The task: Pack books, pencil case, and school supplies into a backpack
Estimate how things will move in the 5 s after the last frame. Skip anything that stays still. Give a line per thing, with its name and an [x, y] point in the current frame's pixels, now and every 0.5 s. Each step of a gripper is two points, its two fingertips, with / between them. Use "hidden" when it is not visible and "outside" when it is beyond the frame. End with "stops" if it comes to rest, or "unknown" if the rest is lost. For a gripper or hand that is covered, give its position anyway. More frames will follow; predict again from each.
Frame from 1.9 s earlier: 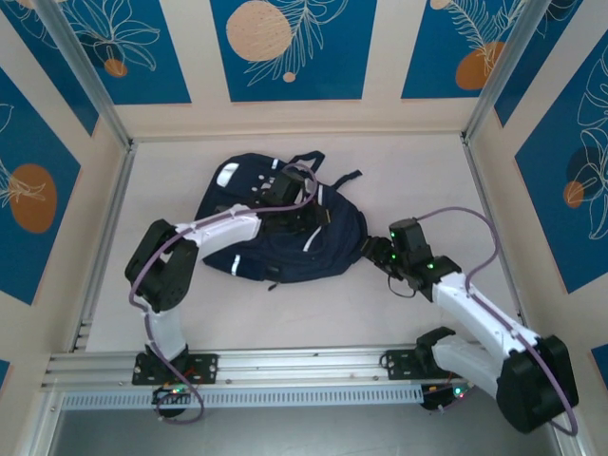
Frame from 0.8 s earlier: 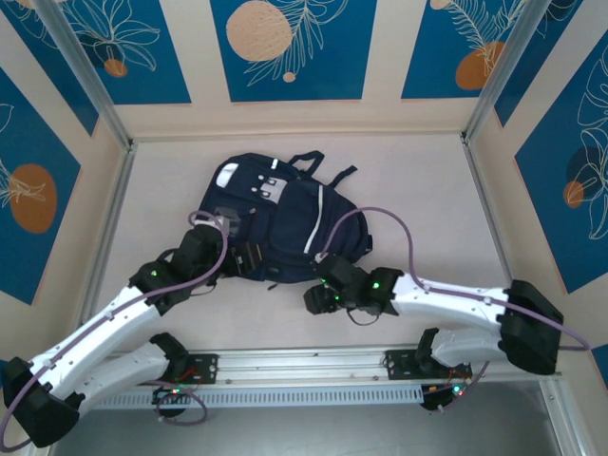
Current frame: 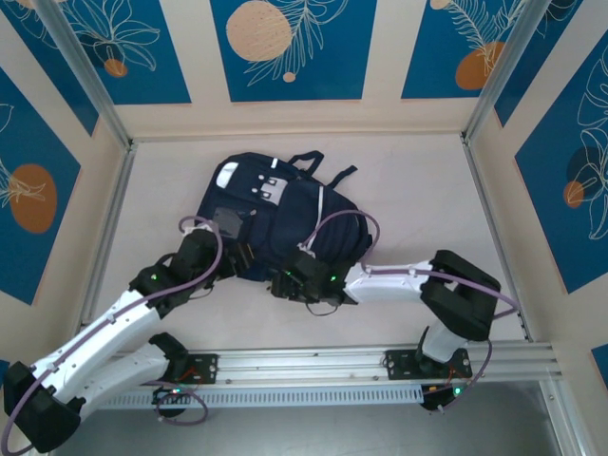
robot's left gripper: [222, 261]/[247, 251] [215, 251]/[239, 241] [224, 251]/[250, 243] [267, 220]/[285, 219] [278, 225]/[296, 226] [285, 227]/[296, 228] [285, 229]/[299, 230] [287, 224]/[287, 224] [285, 207]/[285, 207] [287, 203]/[287, 203] [288, 197]/[288, 197]
robot's right gripper: [278, 277]/[293, 281] [271, 277]/[286, 285] [285, 270]/[293, 275] [315, 259]/[326, 265] [345, 261]/[356, 268] [355, 262]/[365, 270] [359, 258]/[368, 266] [347, 257]/[357, 263] [303, 258]/[319, 256] [287, 256]/[304, 254] [302, 251]/[316, 249]

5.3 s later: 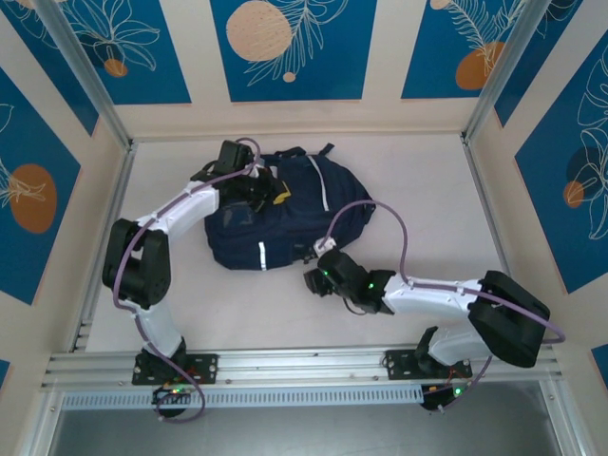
robot's left gripper: [292, 194]/[292, 194] [302, 196]/[302, 196] [300, 197]/[300, 197] [296, 197]/[296, 197] [296, 199]/[296, 199] [294, 198]/[294, 198] [292, 197]/[292, 197] [292, 198]/[292, 198] [289, 198]/[289, 198] [282, 201]/[282, 201] [261, 205]/[275, 200]
robot's right gripper: [313, 264]/[327, 258] [302, 268]/[315, 262] [314, 254]/[320, 253] [332, 255]/[332, 255] [325, 261]/[333, 258] [319, 249]/[323, 247] [327, 247]/[328, 247] [330, 247]/[331, 247] [342, 243]/[342, 243] [322, 258]/[323, 258] [301, 275]/[302, 275]

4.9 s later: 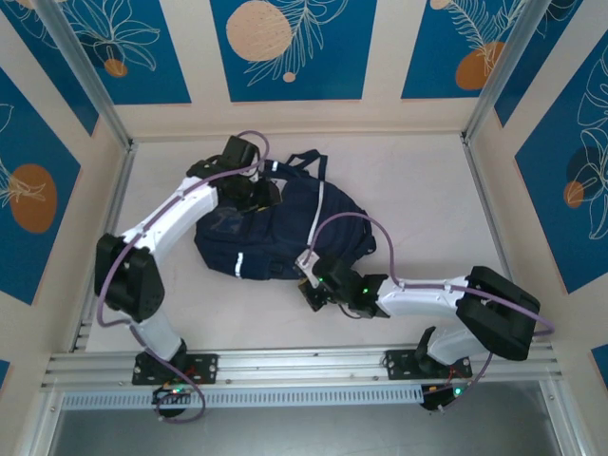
robot's left gripper: [270, 204]/[279, 201] [228, 248]/[246, 234] [229, 272]/[240, 257] [234, 265]/[240, 257] [232, 262]/[238, 255] [230, 252]/[238, 244] [240, 246]/[252, 234] [258, 266]/[268, 256] [270, 264]/[277, 257] [273, 262]/[274, 261] [272, 264]/[274, 261]
robot's right gripper: [305, 274]/[305, 274] [294, 278]/[294, 278] [293, 279]/[294, 279] [295, 275]/[296, 275] [314, 276]/[314, 275] [319, 278]/[319, 278] [294, 280]/[294, 280] [295, 277]/[296, 277] [299, 275]/[299, 274] [302, 274]/[302, 274] [317, 273]/[318, 273]

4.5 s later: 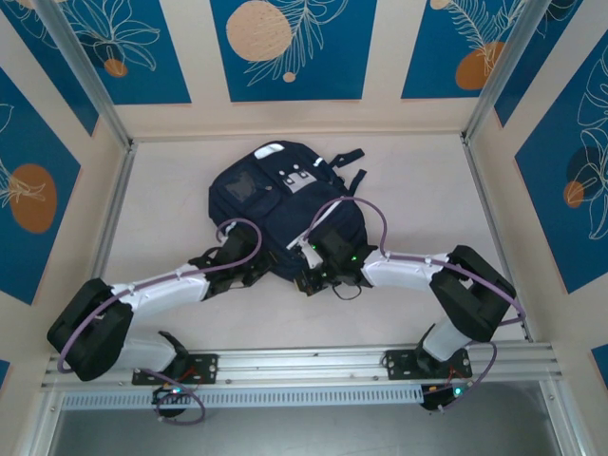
navy blue backpack: [290, 212] [290, 212] [289, 213] [288, 213] [286, 214] [285, 214] [286, 214] [283, 216] stops
robot's left gripper: [273, 262]/[274, 261] [272, 264]/[274, 261] [260, 259]/[264, 256] [244, 257]/[255, 247] [256, 273]/[266, 263] [266, 267]/[266, 267] [264, 266]/[264, 266] [252, 261]/[252, 261] [226, 258]/[236, 248] [238, 272]/[247, 260] [251, 268]/[251, 268]
robot's right gripper: [301, 274]/[302, 274] [317, 273]/[318, 273] [320, 278]/[320, 278] [294, 281]/[294, 281] [293, 282]/[293, 281] [294, 282]/[294, 282] [306, 278]/[306, 278] [304, 280]/[305, 280] [275, 283]/[276, 283] stops

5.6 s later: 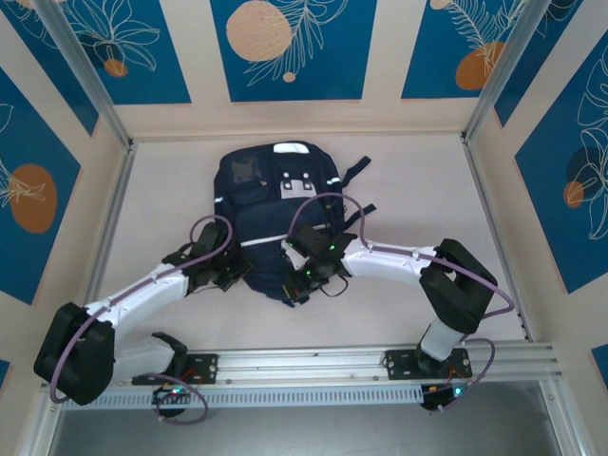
robot's left gripper: [248, 267]/[248, 267] [220, 260]/[230, 250] [230, 270]/[242, 256] [240, 270]/[242, 268] [241, 270]/[242, 269] [240, 268]/[241, 268] [239, 267]/[239, 267] [226, 259]/[238, 246] [235, 276]/[245, 263] [231, 273]/[235, 268] [228, 272]/[232, 266]
robot's right gripper: [291, 282]/[292, 282] [263, 282]/[264, 282] [257, 284]/[257, 284] [258, 283]/[259, 283] [268, 282]/[269, 282] [275, 281]/[275, 281] [281, 280]/[281, 280] [265, 278]/[265, 278] [257, 278]/[257, 278] [260, 278]/[261, 278] [272, 279]/[273, 278]

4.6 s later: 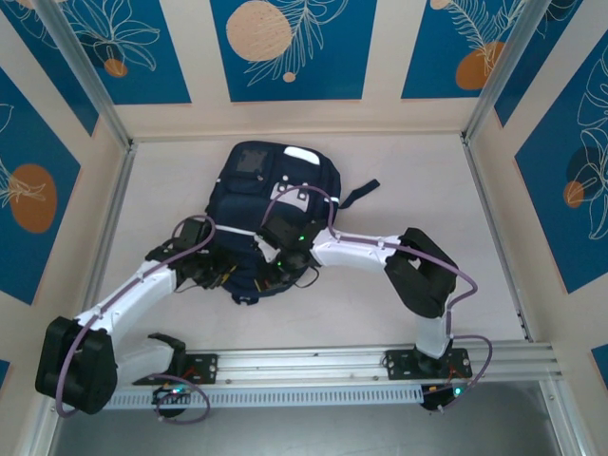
robot's left gripper: [230, 272]/[234, 267] [226, 273]/[231, 267] [228, 276]/[240, 263] [246, 277]/[249, 275] [236, 269]/[237, 268] [230, 268]/[231, 266] [223, 275]/[234, 262] [235, 274]/[242, 267] [237, 269]/[238, 268] [238, 269]/[239, 267] [233, 275]/[246, 263]
robot's right gripper: [263, 278]/[263, 278] [274, 278]/[274, 278] [272, 283]/[272, 283] [271, 284]/[271, 284] [268, 277]/[269, 277] [274, 273]/[275, 273] [267, 272]/[268, 272] [261, 273]/[262, 272] [266, 272]/[266, 272] [274, 270]/[275, 269] [278, 269]/[279, 269]

